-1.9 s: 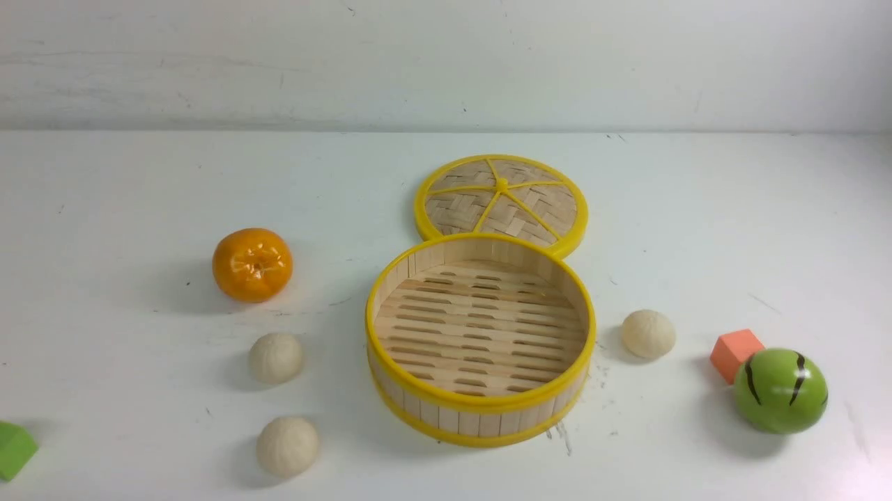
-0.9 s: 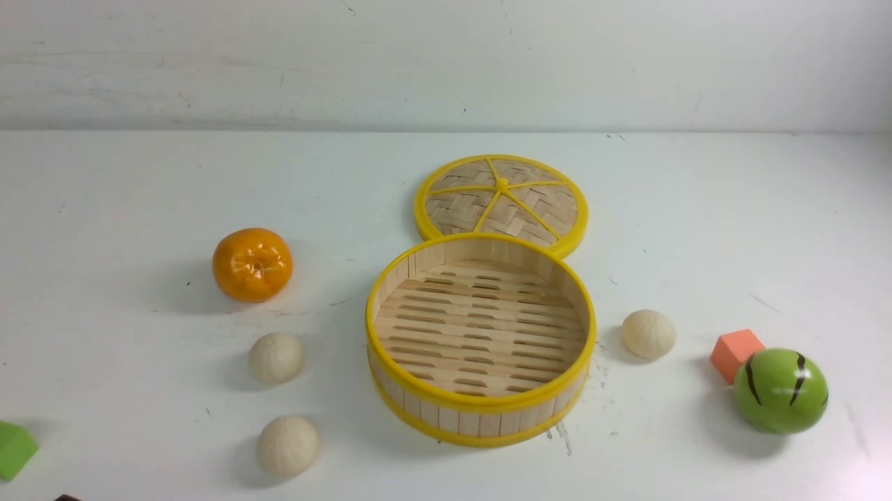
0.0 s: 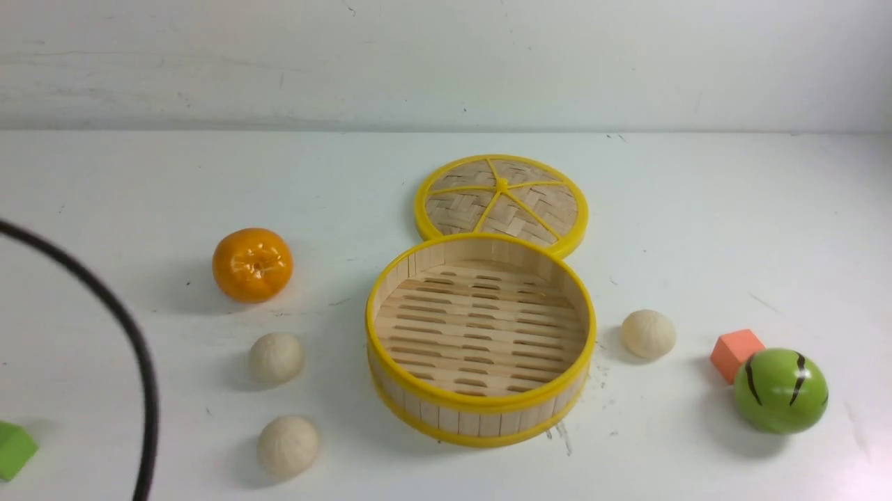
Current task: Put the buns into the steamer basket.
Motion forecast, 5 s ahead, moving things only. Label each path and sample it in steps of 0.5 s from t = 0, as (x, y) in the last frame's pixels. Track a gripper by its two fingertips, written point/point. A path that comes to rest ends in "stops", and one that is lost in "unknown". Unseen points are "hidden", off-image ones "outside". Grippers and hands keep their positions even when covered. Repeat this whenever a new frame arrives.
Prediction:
white bun: (276, 358) (276, 358) (276, 359) (288, 327) (357, 276) (435, 285) (436, 304) stops
white bun: (287, 445) (287, 445) (287, 445) (287, 445) (287, 445) (287, 445) (287, 445) (287, 445) (286, 447) (336, 355) (439, 303)
robot's left gripper: outside (167, 294)/(210, 304) (243, 327)/(302, 343) (284, 354)/(304, 358) (401, 197)/(403, 198) (440, 292)/(473, 300) (425, 213)/(490, 225) (251, 344)/(318, 363) (255, 415)/(313, 419) (303, 412)/(310, 413) (490, 240)/(492, 240)

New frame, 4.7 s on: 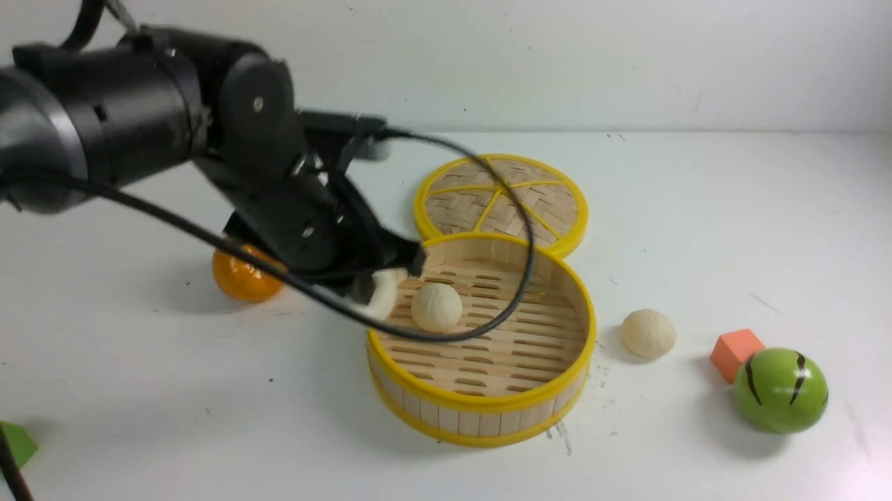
white bun: (369, 294) (485, 309) (482, 334) stops
robot's left gripper: (374, 299)/(375, 299) (500, 295)/(509, 296) (477, 321)/(528, 328) (390, 140)/(418, 145) (280, 245)/(280, 245) (184, 428)/(184, 428) (183, 454)/(183, 454) stops
robot's right gripper: outside outside outside outside outside outside outside (887, 384)/(887, 383) (778, 290)/(780, 289) (663, 329)/(706, 306) (620, 346)/(652, 331)

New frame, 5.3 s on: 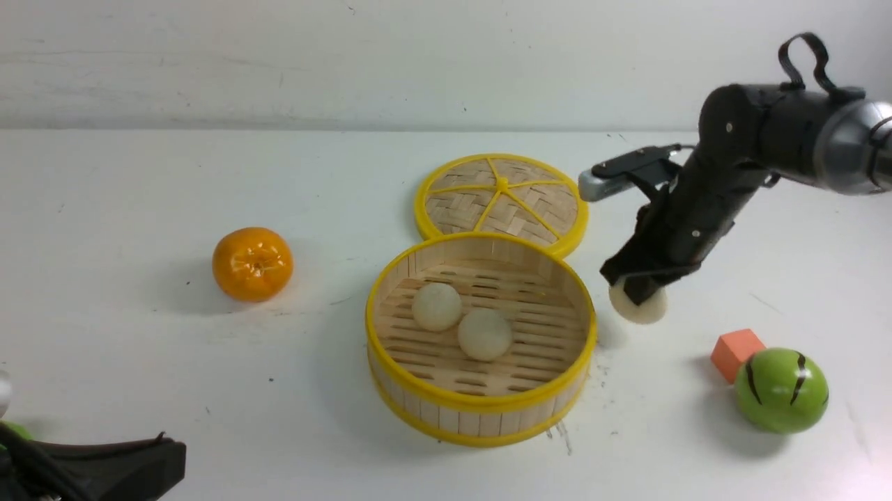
white bun: (638, 298) (525, 249) (520, 295) (534, 294) stops
robot's right gripper: (629, 303)/(633, 302) (516, 248)/(520, 246) (485, 307)/(521, 293) (567, 114)/(607, 97) (827, 177)/(828, 177) outside outside outside outside stops

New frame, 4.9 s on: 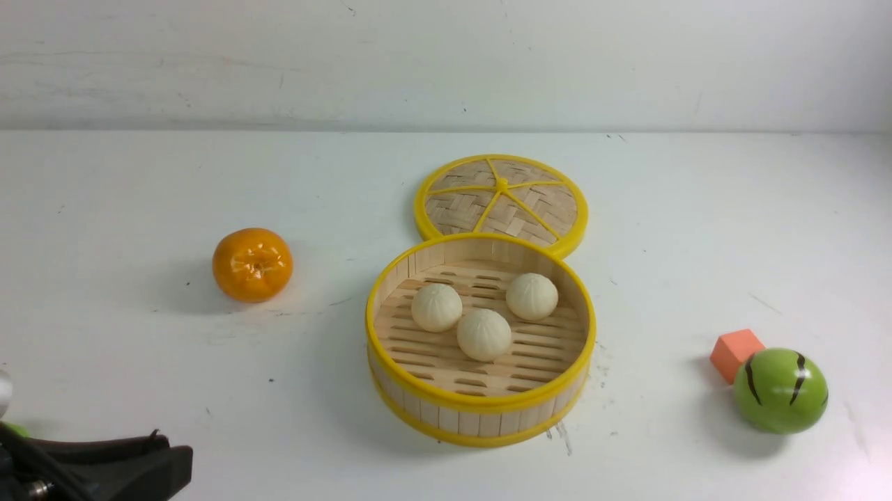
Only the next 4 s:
robot's left gripper: (174, 451)/(193, 459) (141, 443)/(158, 451) (10, 456)/(10, 456) outside outside stops

